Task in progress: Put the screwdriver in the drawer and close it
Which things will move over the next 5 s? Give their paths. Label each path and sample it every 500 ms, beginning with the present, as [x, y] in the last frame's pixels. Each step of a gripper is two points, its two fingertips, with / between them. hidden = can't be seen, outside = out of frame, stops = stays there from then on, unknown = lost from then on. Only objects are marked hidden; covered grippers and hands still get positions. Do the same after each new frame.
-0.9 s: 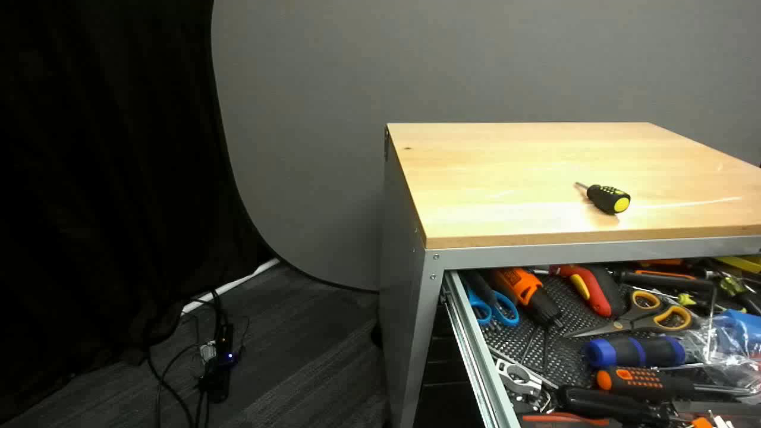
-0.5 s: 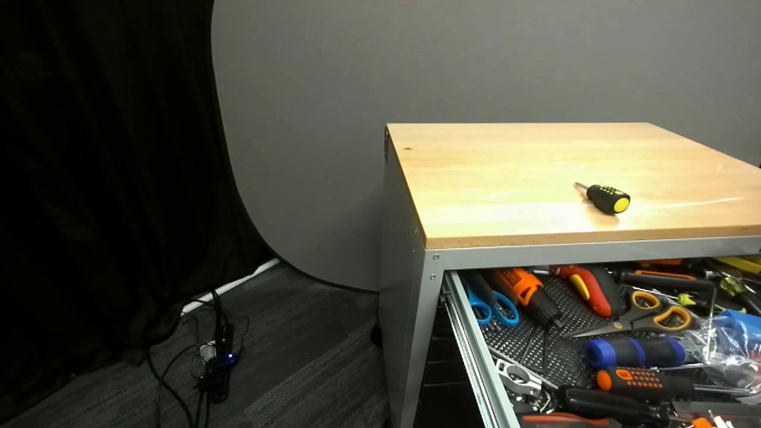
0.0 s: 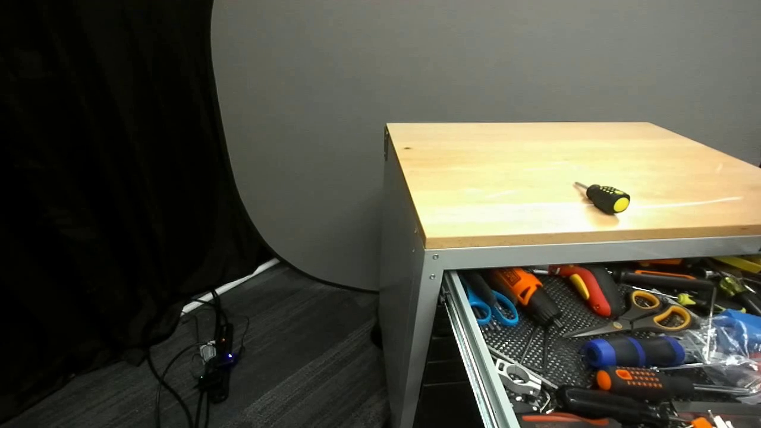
stubby black and yellow screwdriver: [605, 197] [605, 197] [605, 197] [605, 197] [601, 197] [598, 196] [608, 207] [678, 281] [699, 329] stops
gripper: outside outside [710, 190]/[639, 183] [654, 185]/[590, 182] [629, 188]/[580, 184] [608, 188]/[587, 185] [612, 190]/[591, 186] [677, 218]/[653, 212] outside outside outside

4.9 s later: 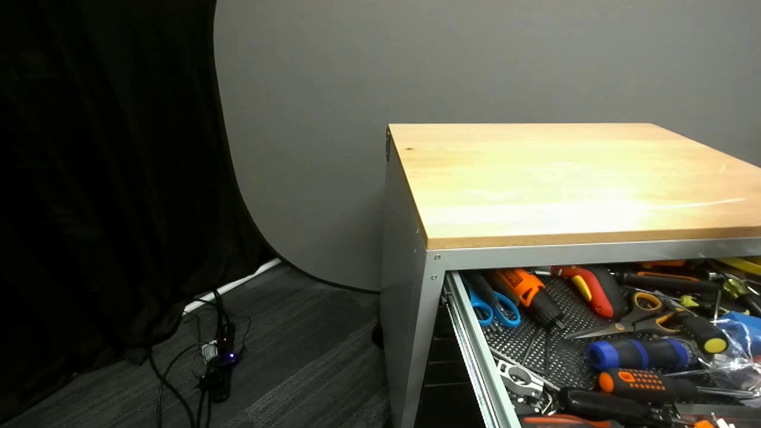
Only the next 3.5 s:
stubby black and yellow screwdriver: [699, 329] [672, 306] [656, 291] hidden hidden hidden hidden hidden
black-fronted metal tool drawer: [628, 350] [623, 341] [617, 324] [609, 304] [605, 298] stops
gripper: outside outside outside [703, 325]/[703, 325] [667, 294]/[667, 294] [663, 296]/[654, 292] [727, 273]/[670, 259] unknown

